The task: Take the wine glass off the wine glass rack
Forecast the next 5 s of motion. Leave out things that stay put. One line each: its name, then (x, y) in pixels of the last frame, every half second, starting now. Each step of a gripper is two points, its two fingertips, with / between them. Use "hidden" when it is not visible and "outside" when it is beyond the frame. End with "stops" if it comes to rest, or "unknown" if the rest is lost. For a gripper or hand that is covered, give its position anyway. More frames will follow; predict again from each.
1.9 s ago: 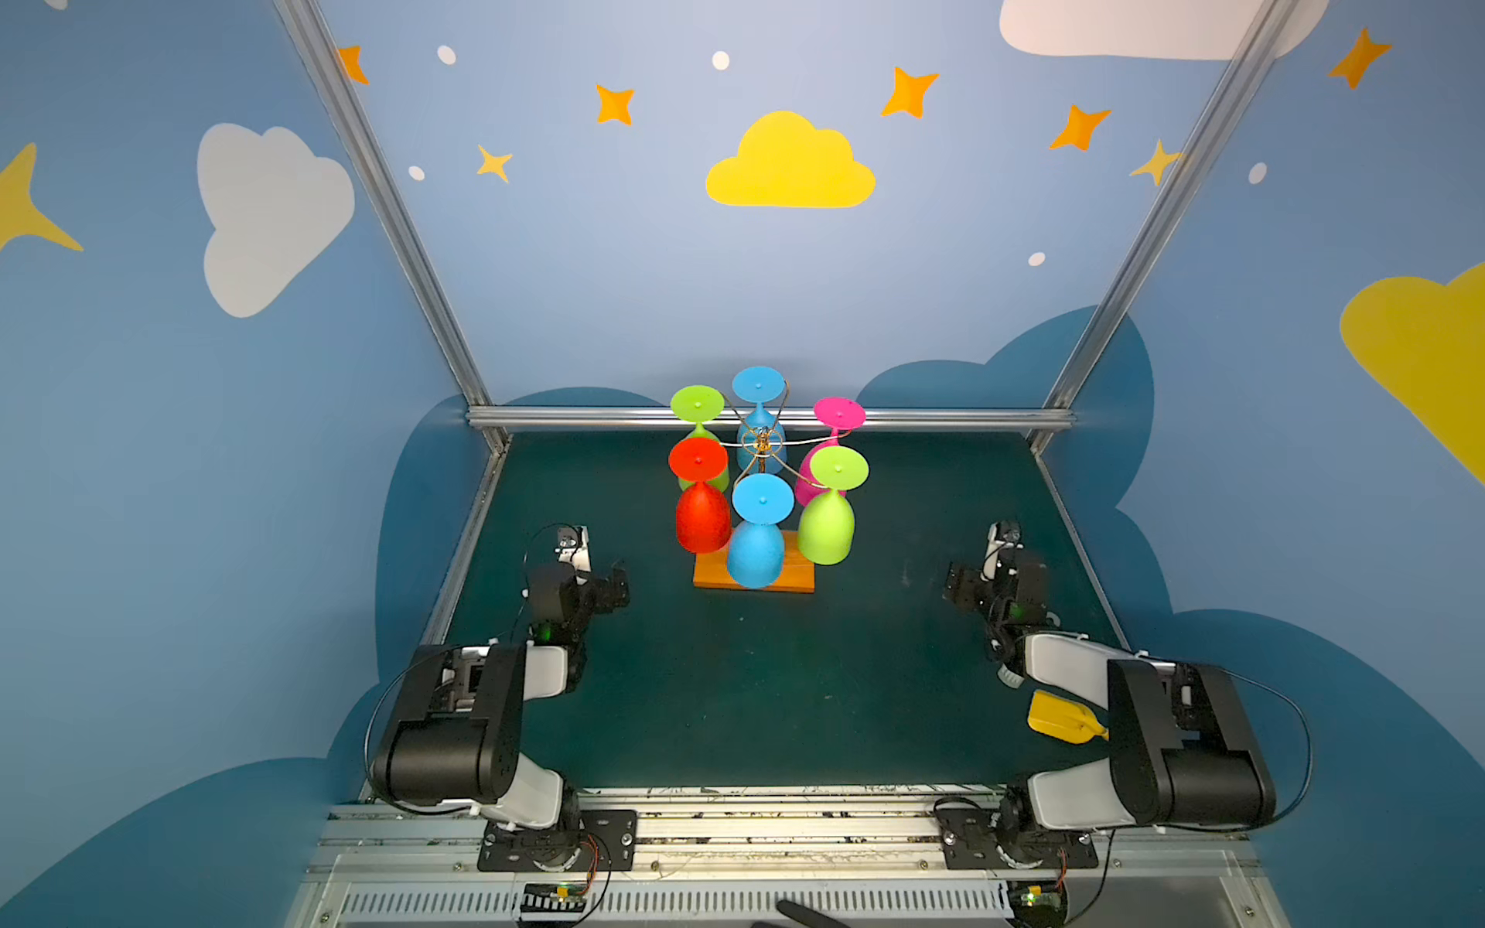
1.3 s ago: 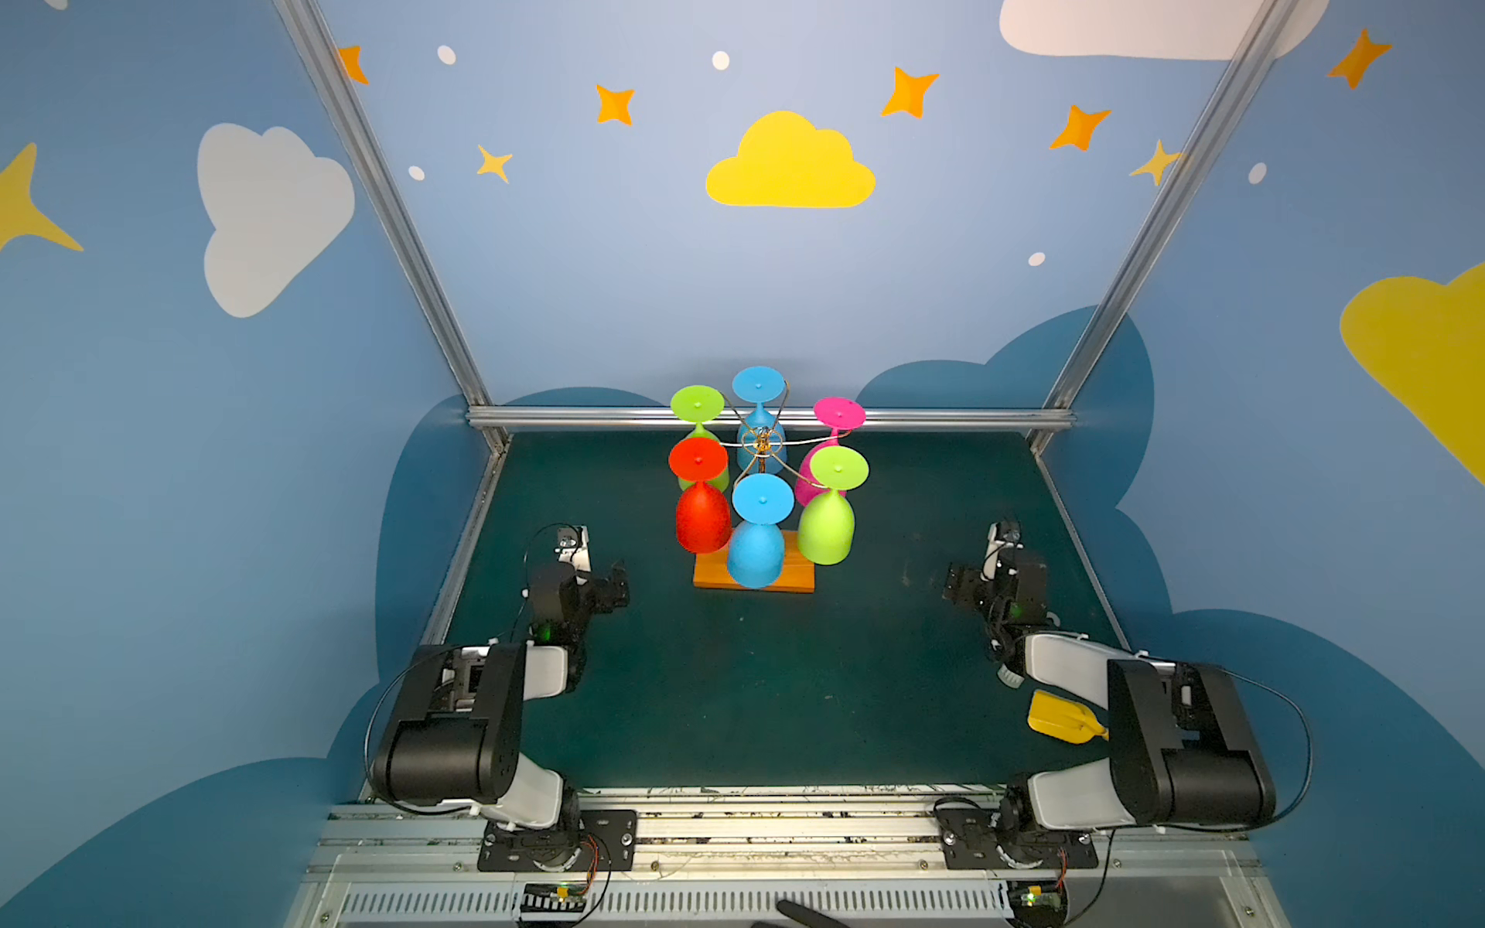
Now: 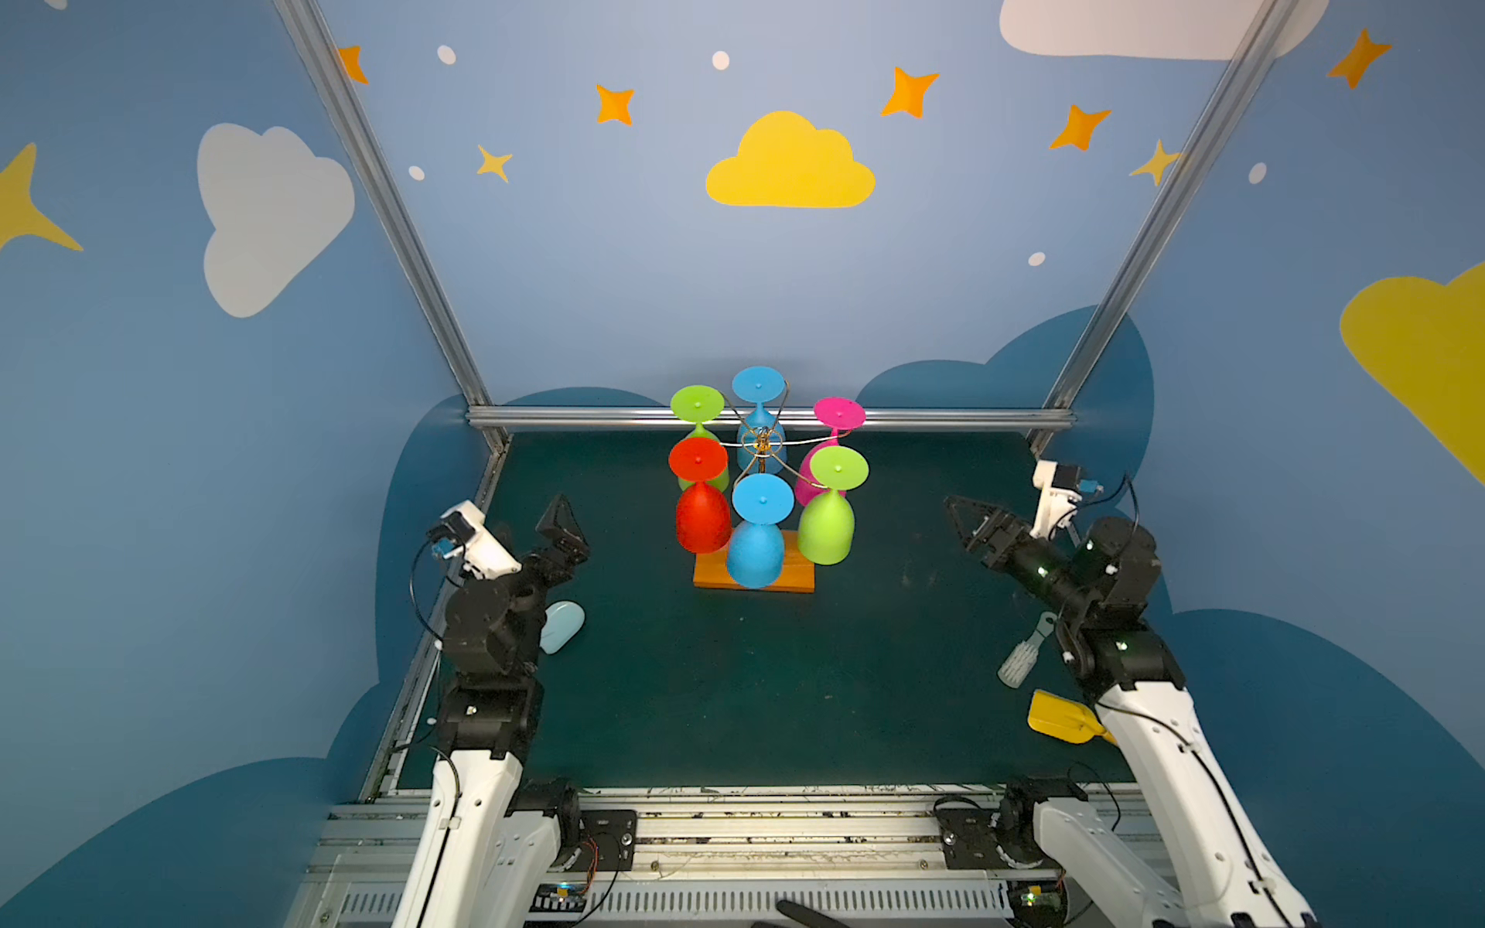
lime green wine glass: (828, 510) (828, 510) (828, 510) (828, 507) (824, 490) (821, 492) (828, 492) (818, 501) (809, 499) (815, 474) (828, 462)
right gripper: (947, 499)/(958, 531) (894, 474)/(900, 493) (861, 461)/(865, 474) (851, 462)/(853, 469) (849, 462)/(851, 469) (847, 459)/(849, 466) (858, 462)/(861, 469) (844, 467)/(846, 474) (832, 464)/(834, 471) (840, 439)/(842, 446) (855, 428)/(857, 435)

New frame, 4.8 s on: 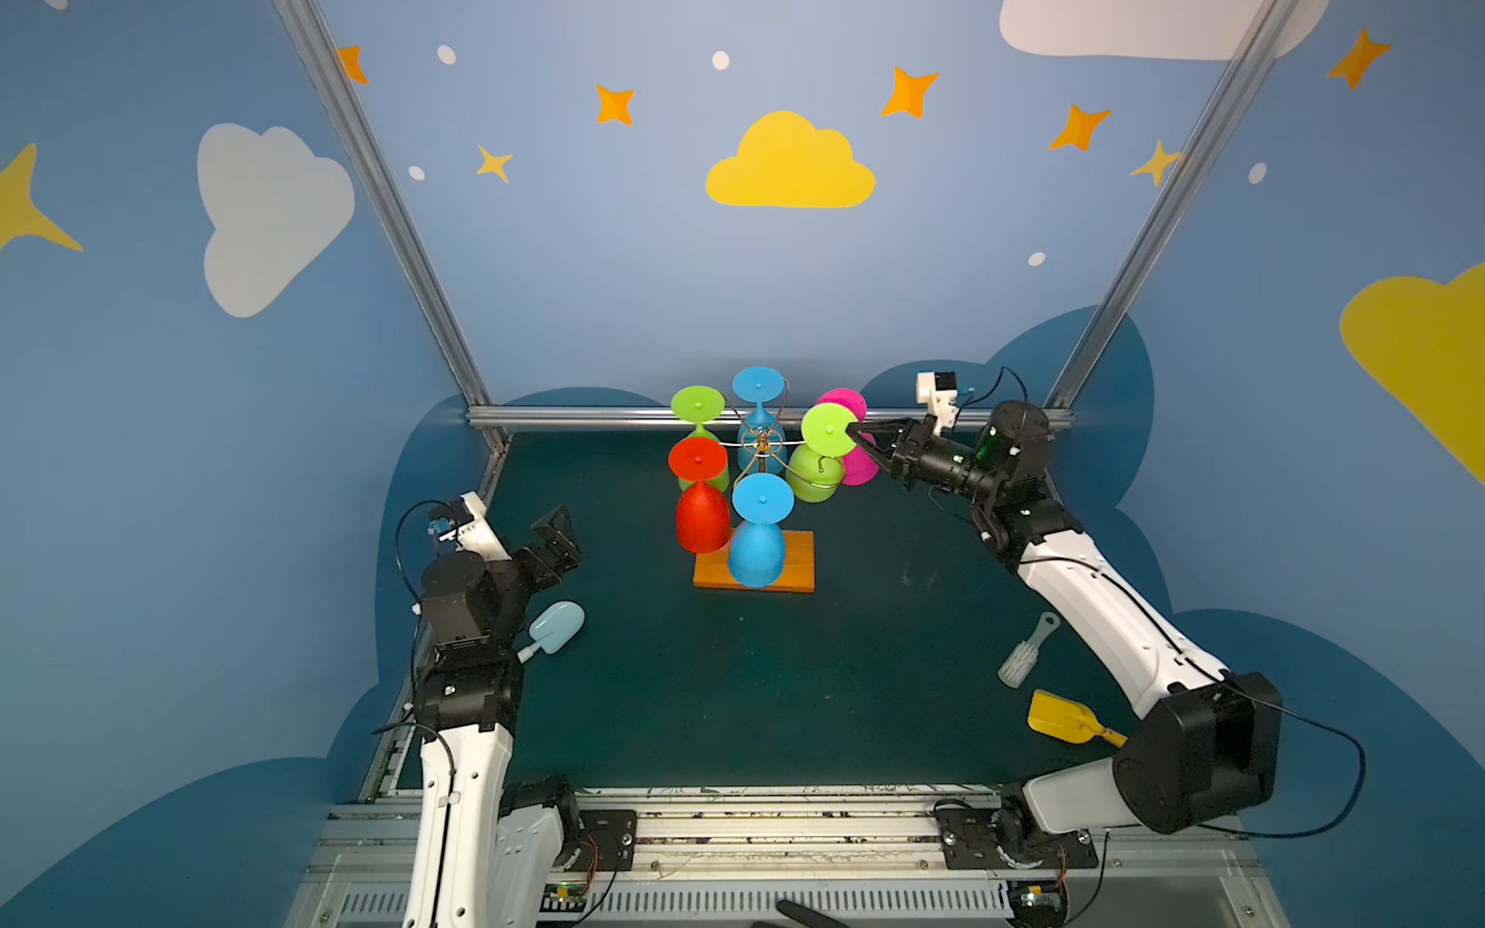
lime green wine glass: (819, 459) (842, 467) (878, 498) (909, 500) (890, 471) (863, 451) (848, 455) (833, 437) (817, 423) stops
left gripper: (566, 506)/(580, 548) (566, 506)/(580, 548) (568, 502)/(582, 548) (635, 473)/(645, 492) (746, 463)/(756, 480) (833, 467)/(842, 486) (851, 482)/(853, 490) (837, 462)/(838, 469) (820, 440)/(821, 447) stops
right gripper: (845, 425)/(847, 432) (870, 434)/(872, 441) (903, 471)/(905, 478) (924, 486)/(927, 493) (908, 476)/(910, 483) (883, 468)/(885, 476) (867, 469)/(868, 478) (891, 460)/(877, 484) (901, 444)/(873, 491) (867, 426)/(846, 481) (833, 407)/(820, 471)

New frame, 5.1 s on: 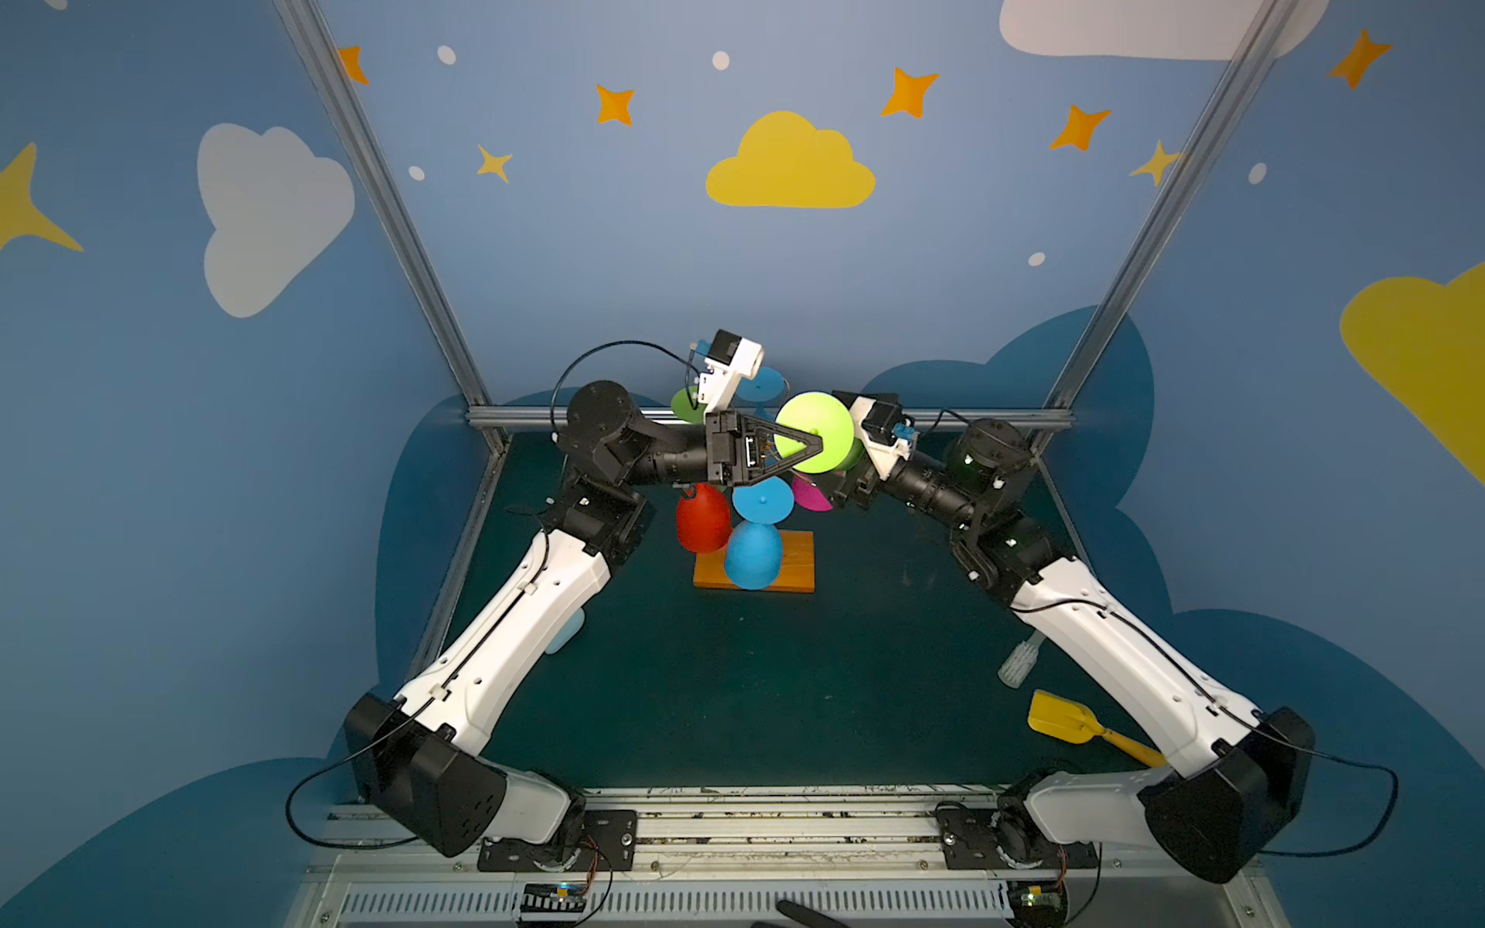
lime green wine glass: (817, 427) (850, 440) (882, 454) (880, 488) (869, 502) (862, 509) (851, 493) (831, 469) (821, 467) (823, 466) (852, 464)
left gripper: (821, 438)/(821, 445) (807, 428)/(821, 451) (792, 417)/(821, 457) (817, 421)/(840, 465) (829, 433)/(840, 455) (822, 441)/(827, 449) (786, 434)/(792, 442) (750, 426)/(756, 433) (739, 428)/(744, 435) (739, 432)/(756, 443) (724, 435)/(749, 461)
right gripper: (826, 404)/(814, 469) (854, 431)/(835, 477) (882, 458)/(855, 486) (884, 495)/(854, 518) (876, 508)/(845, 534) (874, 514)/(841, 539) (904, 490)/(865, 522) (939, 461)/(900, 500) (918, 456)/(891, 484) (894, 455)/(879, 474) (916, 463)/(909, 474)

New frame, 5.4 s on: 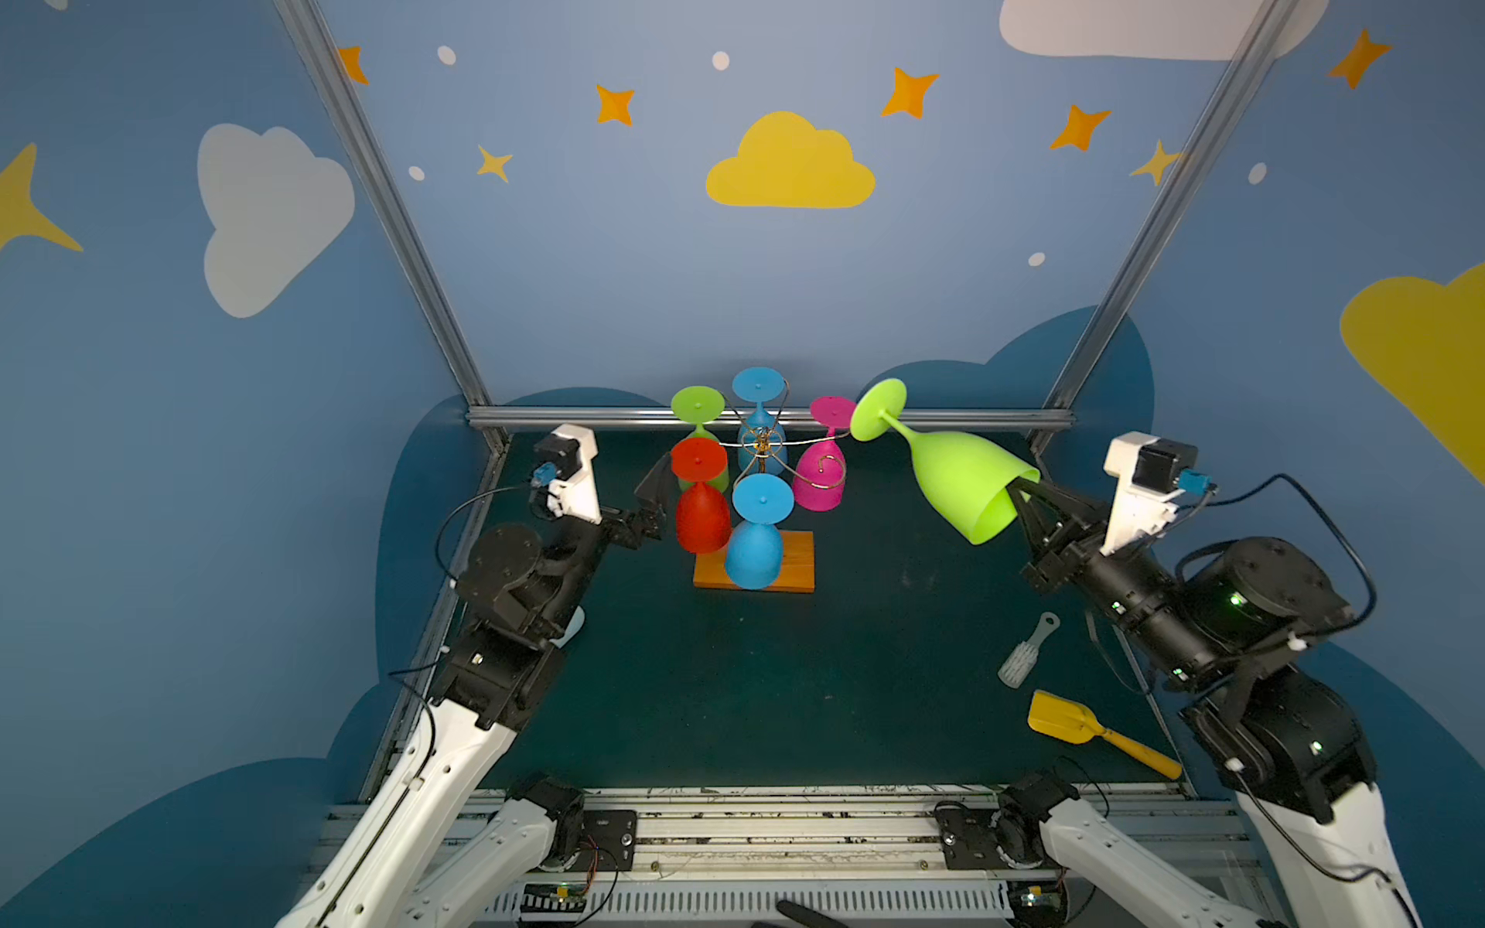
lime green wine glass: (954, 471) (1000, 519) (935, 503) (900, 480) (891, 487) stops
left gripper: (668, 450)/(666, 506) (579, 485)/(597, 539) (557, 490)/(580, 543) stops
right gripper: (1016, 478)/(1007, 485) (1050, 517)/(1044, 525) (968, 483)/(965, 496) (921, 457)/(921, 473) (907, 459)/(907, 473) (901, 459)/(905, 473) (926, 435)/(924, 458) (952, 435)/(944, 453) (927, 484)/(926, 498) (871, 522)/(874, 536) (823, 535)/(828, 549)

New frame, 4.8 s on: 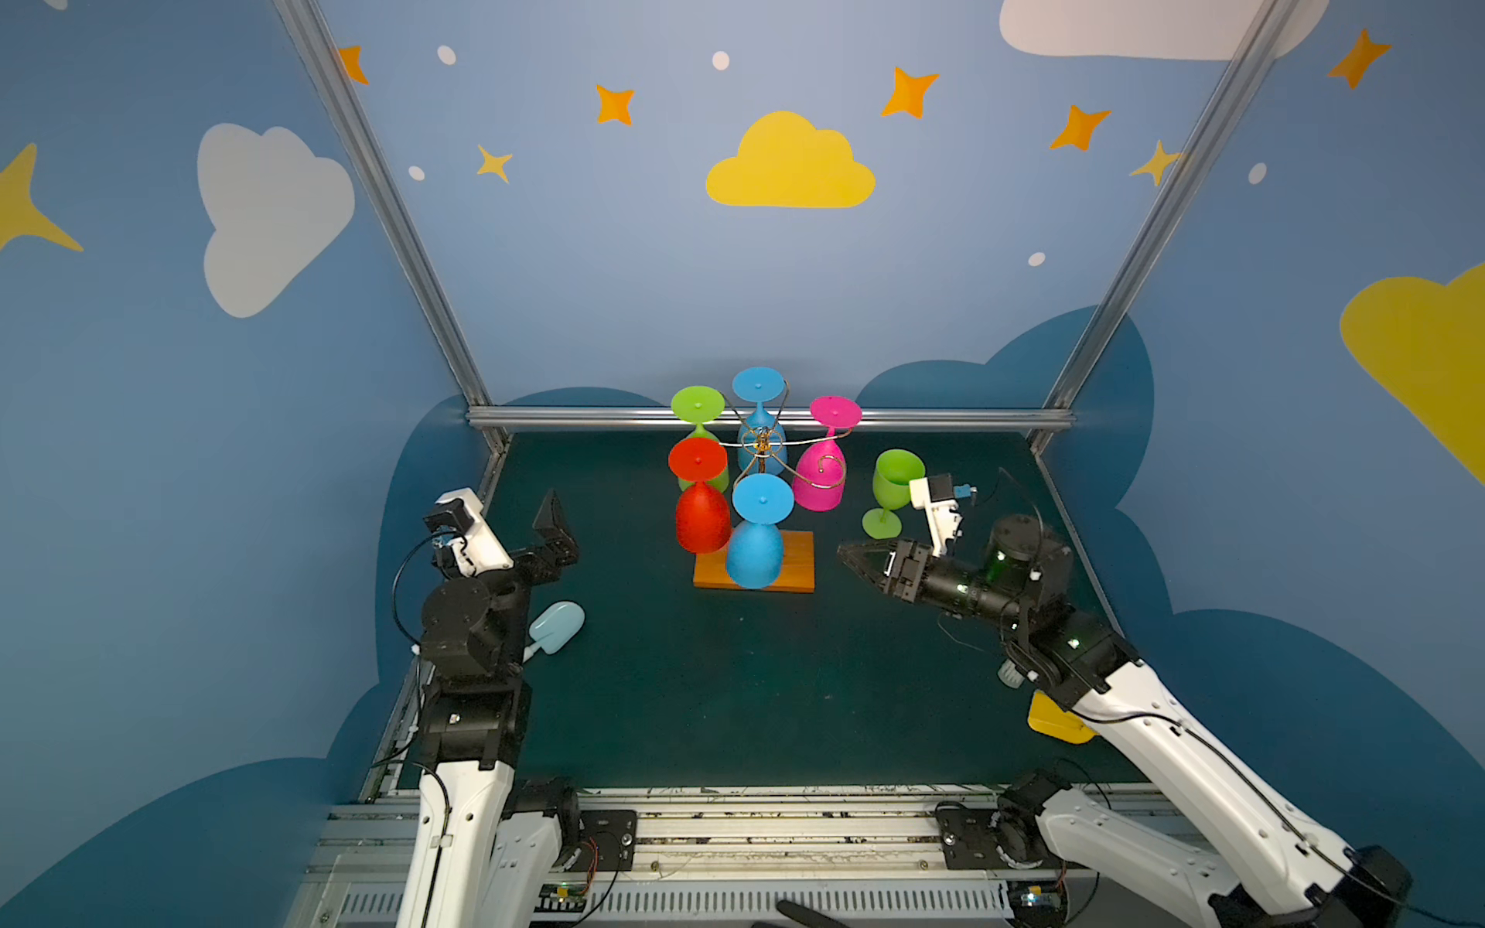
blue wine glass: (756, 536) (756, 536) (758, 533) (765, 520) (770, 513) (777, 503) (773, 508) (764, 512) (754, 507) (750, 498) (757, 493)
right gripper: (838, 545)/(842, 559) (801, 519)/(807, 534) (774, 503)/(777, 510) (772, 500)/(774, 507) (775, 494)/(777, 501) (787, 485)/(789, 492) (782, 487)/(784, 494) (773, 490)/(775, 497) (761, 483)/(764, 490) (757, 472)/(760, 479) (767, 466)/(769, 473)

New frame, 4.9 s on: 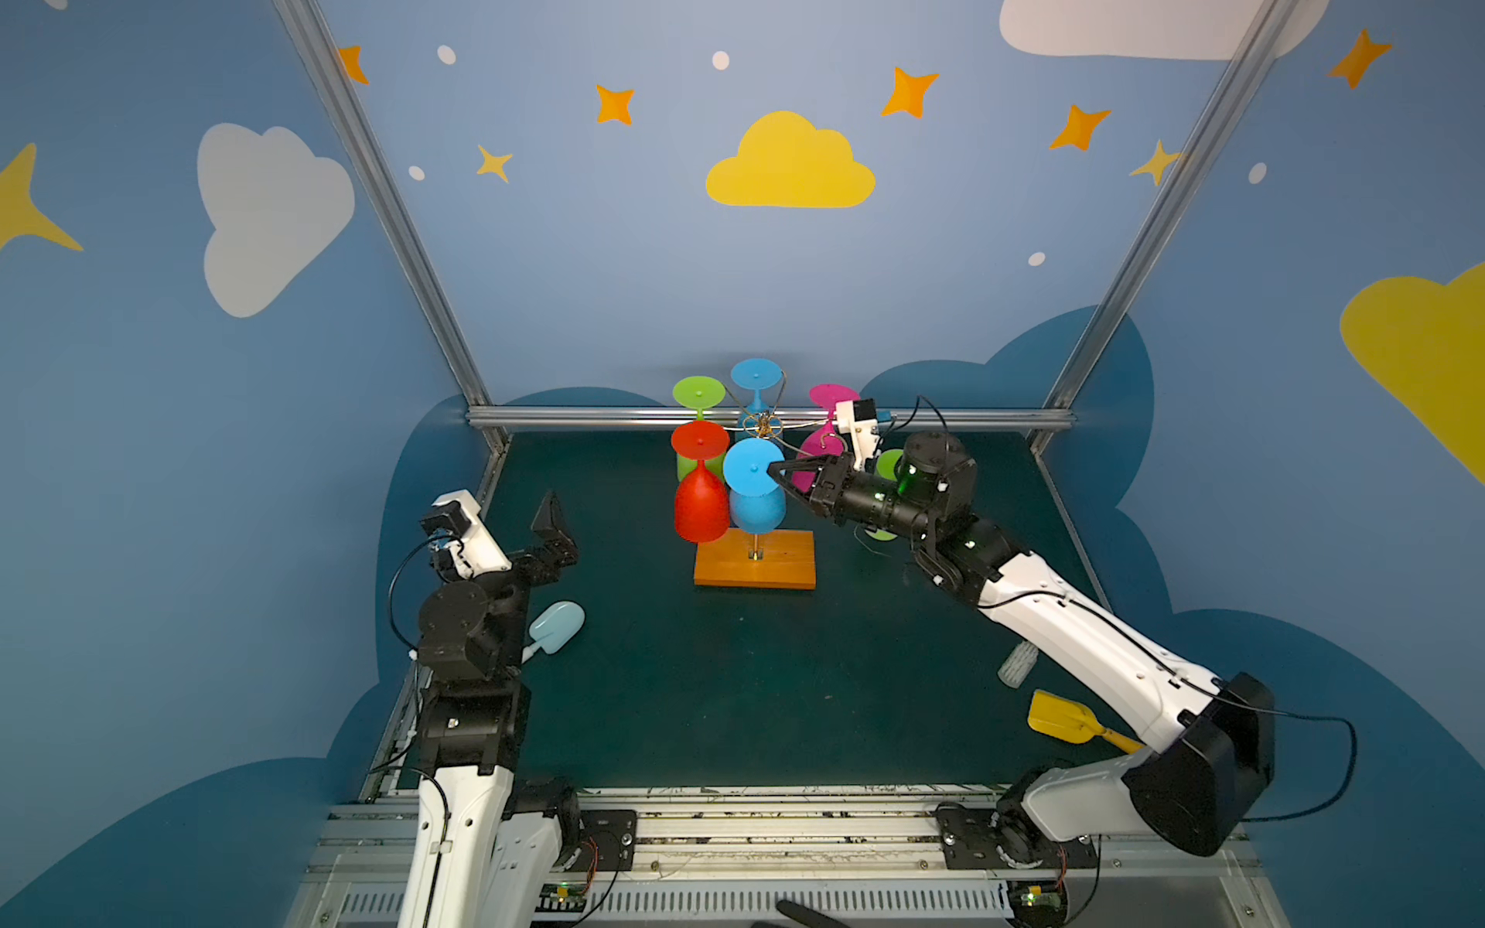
blue wine glass: (756, 492) (761, 499) (772, 504) (767, 508) (758, 512) (748, 510) (744, 506) (751, 504) (763, 503) (786, 507) (849, 528)
right gripper: (766, 464)/(768, 471) (770, 473)/(773, 480) (779, 479)/(781, 486) (773, 484)/(776, 491) (766, 486)/(768, 493) (762, 478)/(765, 485) (766, 470)/(768, 477) (774, 469)/(776, 476) (785, 470)/(787, 477) (807, 477)/(809, 483) (864, 509)/(865, 516)

